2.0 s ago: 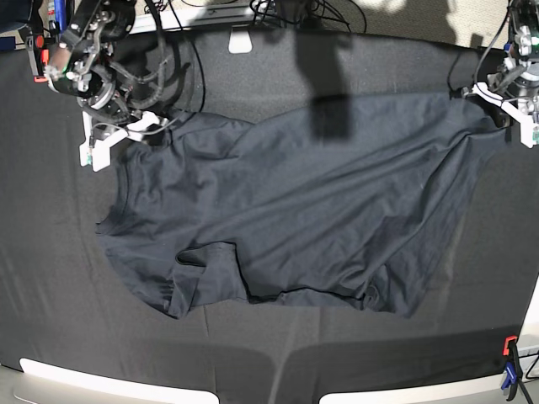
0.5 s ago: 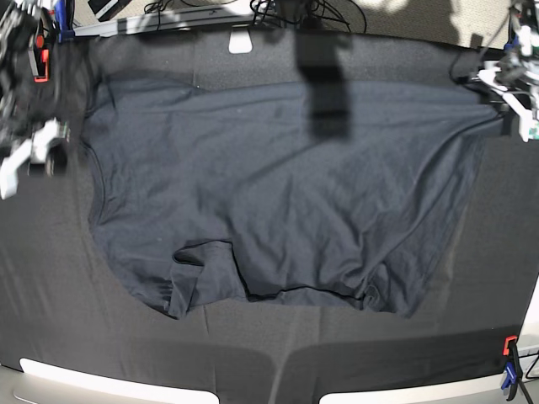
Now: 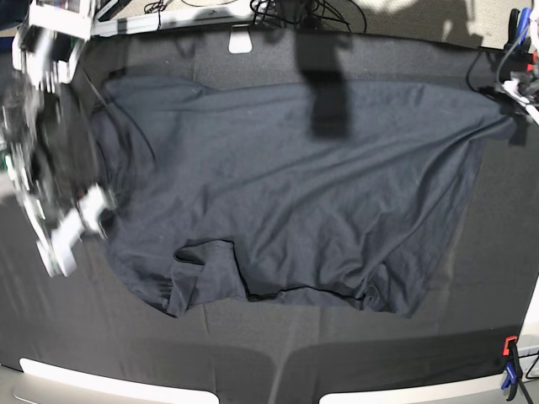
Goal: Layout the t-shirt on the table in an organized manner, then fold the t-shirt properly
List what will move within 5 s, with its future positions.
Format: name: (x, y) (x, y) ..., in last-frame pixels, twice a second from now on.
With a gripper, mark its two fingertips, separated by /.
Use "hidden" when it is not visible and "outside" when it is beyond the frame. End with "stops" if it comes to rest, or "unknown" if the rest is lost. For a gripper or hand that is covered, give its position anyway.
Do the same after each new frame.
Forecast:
robot's left gripper: outside/(526, 120) outside/(519, 119) outside/(519, 118) (537, 118)/(515, 116) (530, 113)/(507, 113) (533, 128)/(510, 127) (535, 128)/(511, 126) (535, 129)/(512, 128) (536, 134)/(513, 132) stops
robot's right gripper: (114, 237)/(95, 240) (163, 274)/(146, 274) (193, 269)/(191, 269) (194, 394)/(174, 393) (198, 381)/(177, 379) (132, 340)/(119, 342) (144, 215)/(130, 231) (175, 85)/(162, 105) (154, 57)/(144, 74) (176, 65)/(169, 83) (187, 63)/(180, 81)

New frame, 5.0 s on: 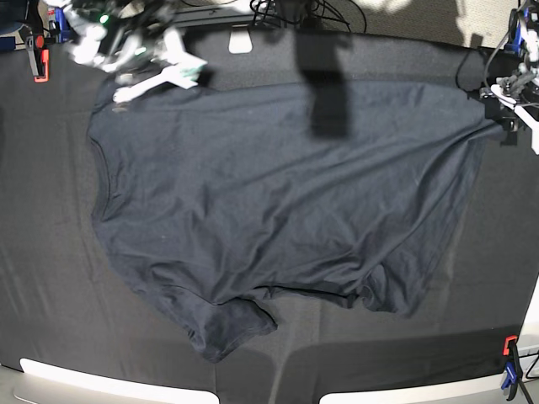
dark grey t-shirt: (283, 194) (283, 194) (289, 198) (302, 210) (300, 212) stops
robot's left gripper: (536, 134)/(512, 132) (536, 134)/(512, 132) (536, 134)/(513, 132) (536, 134)/(512, 132) (536, 134)/(513, 132) (534, 131)/(511, 130) (528, 126)/(505, 126) stops
robot's right gripper: (187, 63)/(180, 81) (183, 70)/(176, 87) (170, 97)/(167, 104) (158, 188)/(154, 193) (172, 227)/(157, 240) (173, 250)/(158, 263) (169, 180)/(158, 199) (138, 191)/(128, 208) (152, 178)/(149, 192) (155, 208)/(153, 222) (167, 191)/(167, 205)

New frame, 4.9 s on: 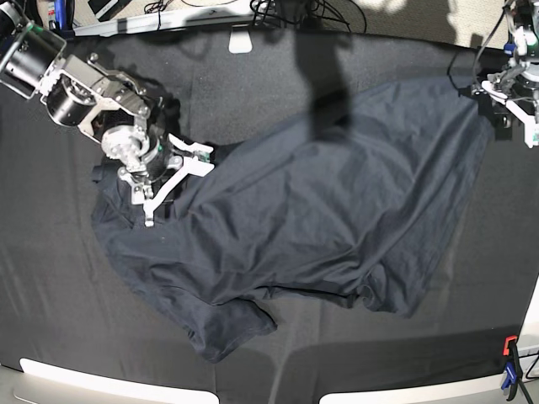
dark grey t-shirt: (299, 210) (293, 204) (287, 197) (283, 194) stops
robot's left gripper: (530, 129)/(506, 129) (530, 129)/(506, 128) (530, 129)/(506, 129) (530, 129)/(506, 129) (527, 127)/(504, 127) (508, 107)/(486, 106) (486, 103)/(486, 103) (486, 103)/(486, 103) (495, 106)/(494, 106) stops
robot's right gripper: (167, 189)/(168, 203) (163, 207)/(163, 207) (125, 100)/(125, 100) (113, 57)/(113, 57) (141, 67)/(142, 81) (171, 89)/(166, 107) (205, 100)/(193, 115) (147, 70)/(129, 79) (122, 78)/(105, 82) (121, 83)/(108, 83) (124, 86)/(104, 85)

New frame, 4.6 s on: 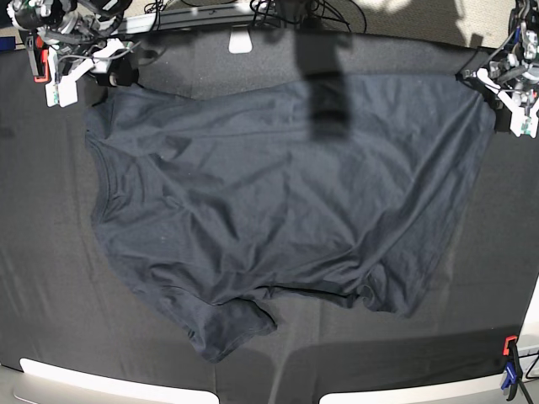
dark grey t-shirt: (283, 194) (283, 194) (283, 194) (282, 193) (278, 183) (272, 173) stops
robot's left gripper: (494, 107)/(493, 107) (494, 107)/(493, 107) (494, 107)/(493, 107) (494, 107)/(493, 107) (494, 106)/(493, 106) (495, 109)/(494, 109) (496, 121)/(495, 121) (496, 121)/(495, 121) (497, 121)/(496, 121) stops
robot's right gripper: (121, 83)/(108, 83) (125, 89)/(104, 88) (141, 99)/(125, 97) (135, 92)/(134, 92) (91, 52)/(90, 52) (63, 53)/(62, 53) (83, 70)/(77, 71) (153, 39)/(152, 40) (129, 40)/(129, 40) (124, 19)/(112, 45) (120, 17)/(111, 40)

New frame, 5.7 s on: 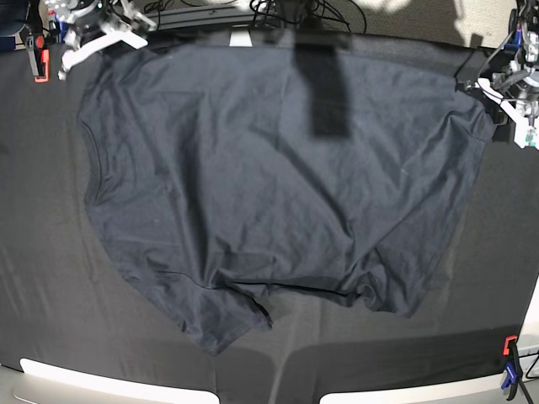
dark grey t-shirt: (273, 174) (271, 192) (269, 212) (272, 210) (274, 209) (275, 209) (275, 209) (275, 208) (285, 192) (289, 184) (284, 187)
robot's left gripper: (498, 125)/(497, 125) (510, 156)/(509, 156) (525, 197)/(525, 198) (525, 201)/(524, 201) (517, 153)/(508, 154) (530, 136)/(521, 138) (507, 123)/(491, 125) (485, 122)/(474, 123) (504, 94)/(503, 95) (526, 80)/(526, 80) outside
robot's right gripper: (113, 55)/(112, 56) (115, 116)/(114, 117) (111, 148)/(110, 148) (105, 172)/(104, 173) (104, 171)/(104, 172) (104, 171)/(104, 172) (108, 168)/(107, 168) (108, 168)/(107, 168) (95, 152)/(94, 152) (54, 118)/(53, 119) (55, 193)/(54, 193)

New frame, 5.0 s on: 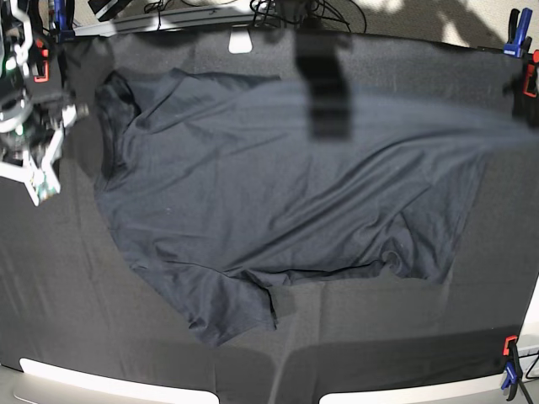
dark grey t-shirt: (285, 187) (282, 192) (282, 192) (282, 192) (282, 193) (282, 193) (283, 194) (292, 212) (289, 218) stops
robot's left gripper: outside (523, 177)/(523, 177) (520, 182)/(520, 182) (521, 180)/(520, 181) (521, 180)/(520, 180) (521, 180)/(520, 181) (521, 180)/(520, 181) (521, 180)/(520, 180) outside stops
robot's right gripper: (55, 189)/(54, 190) (36, 236)/(36, 237) (104, 207)/(103, 207) (125, 127)/(124, 128) (156, 96)/(154, 119) (166, 99)/(167, 115) (177, 116)/(177, 117) (146, 209)/(146, 210) (140, 232)/(140, 232) (173, 236)/(173, 236) (182, 143)/(182, 143)

